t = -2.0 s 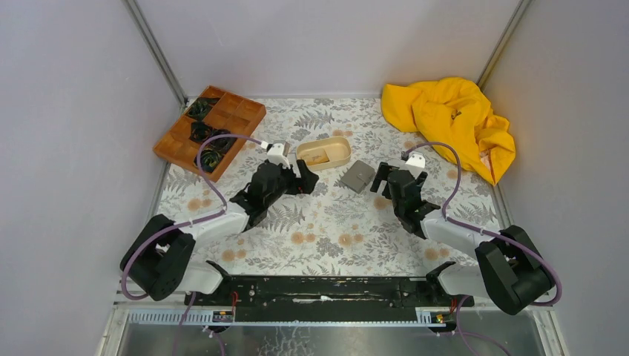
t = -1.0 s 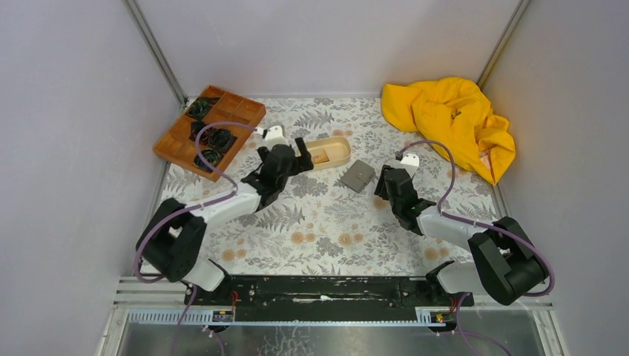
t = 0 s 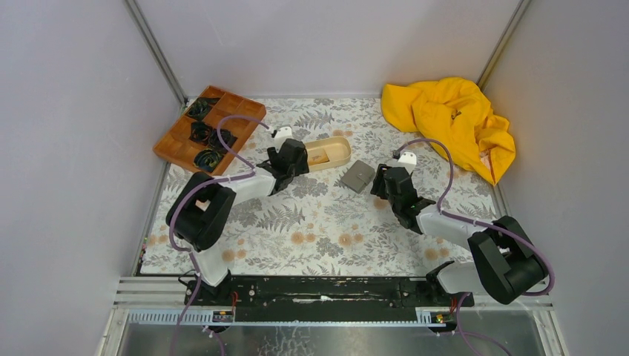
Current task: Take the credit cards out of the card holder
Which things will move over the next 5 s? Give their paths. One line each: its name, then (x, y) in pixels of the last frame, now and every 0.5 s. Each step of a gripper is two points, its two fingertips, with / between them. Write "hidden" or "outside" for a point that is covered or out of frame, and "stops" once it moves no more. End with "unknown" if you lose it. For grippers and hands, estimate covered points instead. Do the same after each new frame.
beige oval tray: (323, 153) (323, 153) (327, 161) (319, 180) (309, 190) (309, 190) (309, 190) (309, 190) (307, 186) (304, 178) (303, 175)
robot's left gripper: (283, 164)/(301, 161) (293, 159)/(303, 157) (297, 161)/(298, 161) (287, 180)/(288, 180) (274, 191)/(278, 189) (265, 195)/(289, 184) (293, 216)/(315, 211) (293, 219)/(315, 215) (290, 208)/(312, 203) (290, 199)/(312, 193) (288, 197)/(312, 192)
robot's right gripper: (376, 179)/(392, 181) (375, 178)/(392, 180) (375, 179)/(392, 181) (374, 180)/(392, 182) (373, 178)/(391, 180) (377, 181)/(377, 181) (353, 188)/(353, 188) (346, 192)/(346, 192) (344, 193)/(344, 193) (340, 192)/(340, 192) (350, 179)/(367, 176)

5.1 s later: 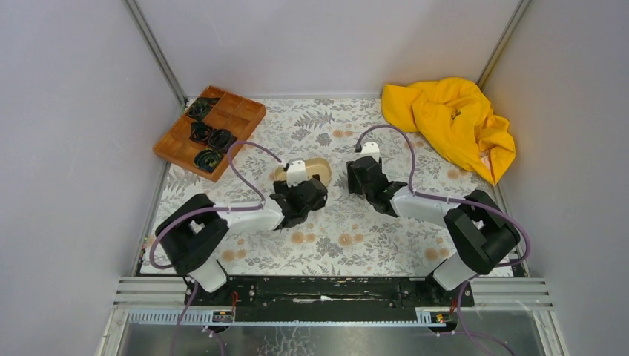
grey card holder: hidden (362, 185) (362, 193) (360, 206) (363, 212) (366, 217) (366, 217) (366, 216) (367, 217) (364, 209) (364, 208)
robot's left gripper: (291, 198)/(317, 194) (294, 205)/(321, 205) (302, 183)/(329, 181) (312, 187)/(339, 188) (328, 198)/(344, 200) (339, 204)/(353, 207) stops
robot's right gripper: (353, 179)/(369, 176) (354, 168)/(371, 166) (354, 187)/(372, 185) (366, 205)/(368, 205) (372, 213)/(372, 213) (374, 217)/(374, 217) (375, 209)/(375, 209) (375, 203)/(375, 203) (379, 215)/(379, 215) (371, 198)/(371, 198) (371, 200)/(371, 200)

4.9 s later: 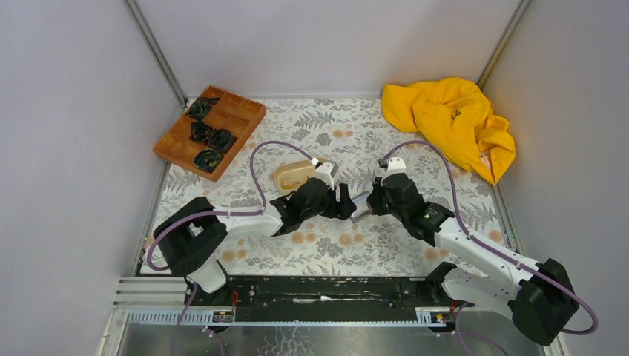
robot's right gripper: (370, 197)/(370, 197) (376, 218)/(376, 218) (375, 224)/(380, 224) (374, 213)/(382, 212) (367, 202)/(377, 201) (363, 196)/(382, 197) (362, 194)/(384, 197) (359, 191)/(379, 195) (359, 188)/(366, 190) (356, 179)/(356, 179) (352, 188)/(352, 188)

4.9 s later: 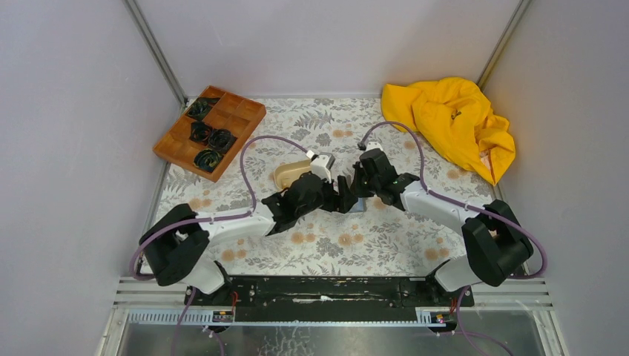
grey card holder: (356, 199) (359, 204) (359, 202) (358, 202) (357, 203) (352, 206) (347, 207) (341, 206) (339, 206) (344, 213) (349, 219)
robot's left gripper: (338, 192)/(357, 196) (340, 195)/(358, 200) (335, 190)/(354, 194) (333, 189)/(353, 193) (329, 190)/(348, 193) (327, 187)/(346, 190) (322, 189)/(340, 189) (312, 190)/(331, 190) (323, 186)/(340, 188) (339, 193)/(354, 195) (332, 195)/(346, 197)
robot's right gripper: (352, 187)/(352, 187) (349, 193)/(356, 191) (368, 188)/(368, 188) (367, 197)/(367, 197) (357, 199)/(357, 199) (344, 203)/(344, 203) (337, 205)/(337, 205) (330, 202)/(330, 202) (327, 200)/(327, 200) (335, 206)/(335, 206) (339, 216)/(339, 216)

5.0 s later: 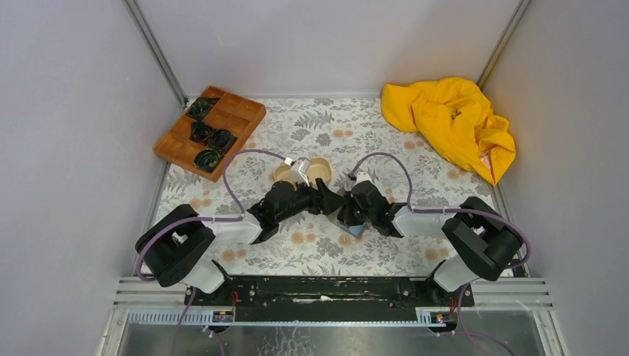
grey card holder: (349, 219) (354, 222) (357, 224) (365, 228) (367, 229) (366, 229) (364, 230) (362, 231) (359, 232) stops
robot's left gripper: (332, 195)/(346, 197) (341, 200)/(353, 200) (340, 210)/(351, 208) (349, 228)/(349, 228) (350, 229)/(350, 229) (351, 232)/(351, 232) (350, 233)/(350, 233) (350, 233)/(350, 233) (348, 235)/(348, 235) (334, 230)/(334, 230) (353, 213)/(353, 213)
robot's right gripper: (339, 216)/(339, 216) (346, 218)/(346, 218) (349, 224)/(349, 224) (359, 220)/(359, 220) (373, 217)/(390, 217) (374, 228)/(390, 228) (372, 226)/(388, 226) (359, 229)/(371, 228) (352, 233)/(363, 232) (348, 233)/(359, 232) (346, 233)/(359, 231)

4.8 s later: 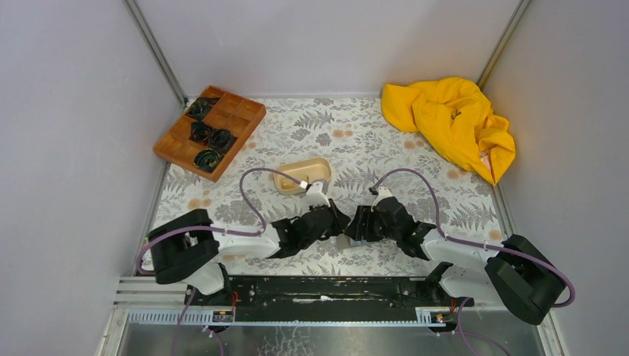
grey card holder: (355, 233) (355, 233) (355, 232) (356, 232) (356, 232) (356, 232) (352, 231) (349, 232) (346, 233) (341, 234) (338, 233)
robot's left gripper: (348, 217)/(349, 217) (353, 217)/(354, 217) (345, 225)/(346, 224) (340, 229)/(341, 229) (339, 230)/(339, 230) (339, 230)/(339, 230) (338, 230)/(339, 230) (339, 230)/(340, 229) (339, 230)/(340, 230) (325, 236)/(326, 236) (329, 232)/(330, 232)
robot's right gripper: (345, 232)/(358, 231) (346, 234)/(359, 232) (350, 236)/(363, 234) (361, 228)/(376, 226) (368, 229)/(384, 227) (363, 231)/(381, 228) (356, 235)/(370, 232) (350, 235)/(364, 232) (338, 239)/(351, 236) stops

